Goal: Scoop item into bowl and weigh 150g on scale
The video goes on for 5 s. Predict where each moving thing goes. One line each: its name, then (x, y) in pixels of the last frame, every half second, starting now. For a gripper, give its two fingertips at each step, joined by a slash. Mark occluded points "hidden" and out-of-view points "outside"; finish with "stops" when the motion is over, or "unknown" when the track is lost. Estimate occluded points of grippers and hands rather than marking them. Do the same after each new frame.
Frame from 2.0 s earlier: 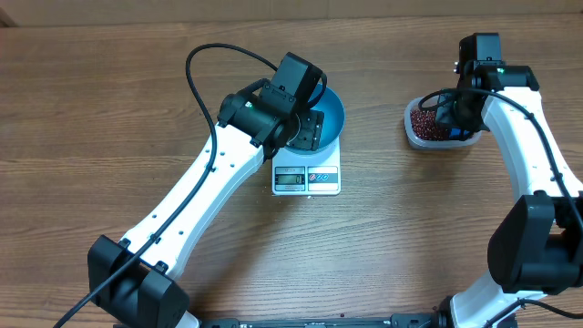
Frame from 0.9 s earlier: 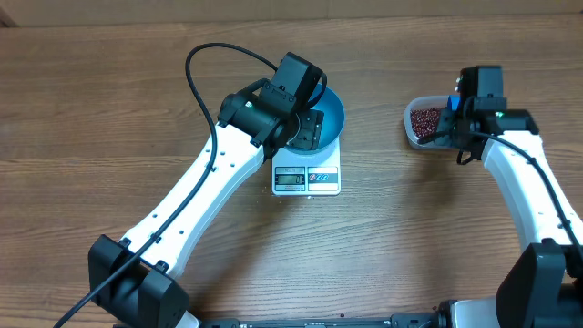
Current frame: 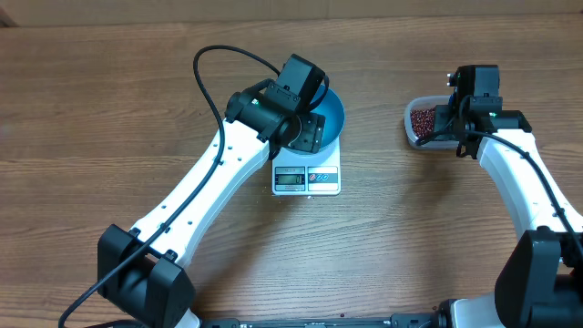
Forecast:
robot's left gripper: (276, 127)/(312, 134) (285, 170)/(312, 181) (264, 190)/(298, 201) (272, 175)/(307, 185) (280, 177)/(314, 190) (278, 176)/(316, 192) (272, 165)/(315, 176) stops
robot's right gripper: (452, 121)/(452, 121) (452, 121)/(452, 121) (452, 121)/(452, 121) (452, 121)/(452, 121) (452, 121)/(452, 121) (452, 121)/(452, 121) (452, 121)/(452, 121) (452, 121)/(452, 121) (452, 122)/(452, 122) (458, 111)/(458, 111) (458, 114)/(458, 114)

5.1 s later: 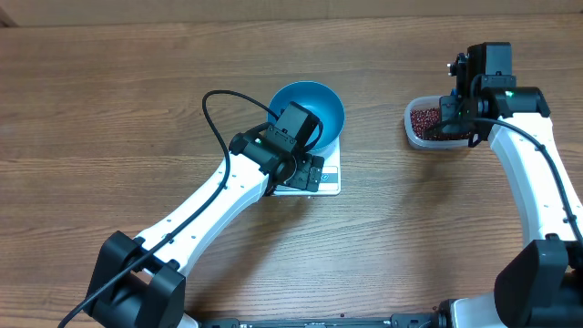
blue measuring scoop: (463, 103) (463, 103) (463, 98) (461, 102) (456, 119) (448, 124) (447, 122) (458, 117) (465, 107) (458, 86) (421, 73)
robot's right gripper: (458, 114)/(458, 114) (458, 115)/(458, 115) (458, 115)/(458, 115) (459, 108)/(459, 108) (451, 119)/(451, 119) (432, 129)/(432, 129) (442, 127)/(442, 127) (469, 121)/(469, 121) (480, 114)/(480, 114) (480, 97)/(480, 97) (432, 80)/(432, 80)

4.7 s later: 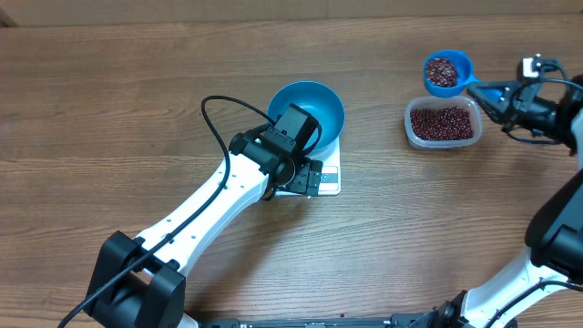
blue measuring scoop: (453, 75) (400, 73) (345, 82) (325, 87) (327, 83) (328, 80) (328, 81) (327, 82) (316, 84) (315, 72) (312, 75)
robot's right gripper: (465, 88)/(465, 88) (421, 61)/(421, 61) (362, 87)/(362, 87) (341, 92)/(341, 92) (343, 81)/(343, 81) (337, 85)/(337, 85) (341, 87)/(341, 87) (338, 88)/(338, 88) (328, 95)/(328, 95) (330, 81)/(330, 81) (328, 89)/(328, 89)

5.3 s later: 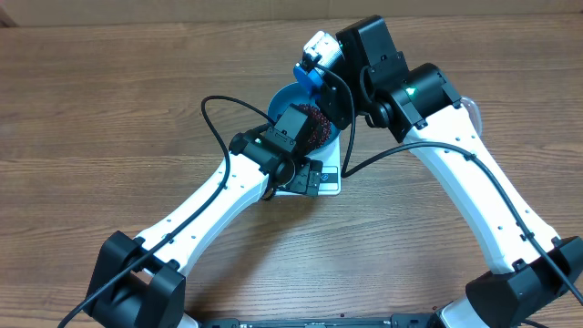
blue measuring scoop: (310, 78) (310, 79) (311, 84) (345, 76) (419, 88) hidden hidden (447, 120) (449, 121) stops
robot's right gripper: (325, 91)/(325, 91) (325, 92)/(325, 92) (325, 98)/(325, 98) (348, 81)/(348, 81) (425, 81)/(425, 81) (461, 109)/(461, 109) (435, 135)/(435, 135) (428, 139)/(428, 139) (443, 129)/(443, 129) (451, 135)/(451, 135) (454, 135)/(458, 137)

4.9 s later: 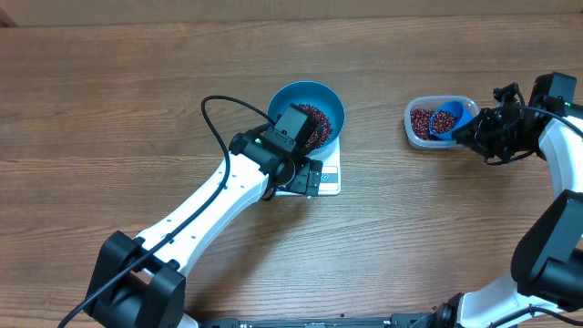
blue measuring scoop: (452, 123) (452, 124) (453, 124) (453, 123) (453, 123) (453, 122) (453, 122) (462, 117) (453, 117) (451, 117) (447, 112)
robot's right gripper: (454, 135)/(458, 138) (452, 128)/(464, 138) (463, 126)/(479, 141) (463, 134)/(479, 148) (458, 132)/(466, 139) (459, 131)/(460, 131) (459, 129)/(459, 129) (470, 119)/(470, 119) (452, 120)/(452, 120) (462, 127)/(462, 127) (442, 136)/(442, 136)

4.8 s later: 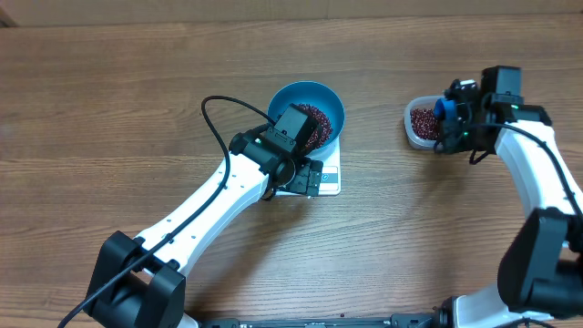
blue measuring scoop: (447, 113) (445, 111) (446, 112) (448, 113) (451, 115) (449, 117) (442, 120) (446, 107) (453, 90) (435, 80) (374, 70)
robot's right gripper: (446, 137)/(446, 137) (432, 135)/(437, 135) (431, 129)/(439, 129) (439, 119)/(439, 119) (454, 123)/(454, 123) (441, 124)/(441, 124) (438, 123)/(438, 123) (463, 117)/(463, 117) (472, 109)/(472, 109) (467, 91)/(467, 91) (392, 73)/(392, 73)

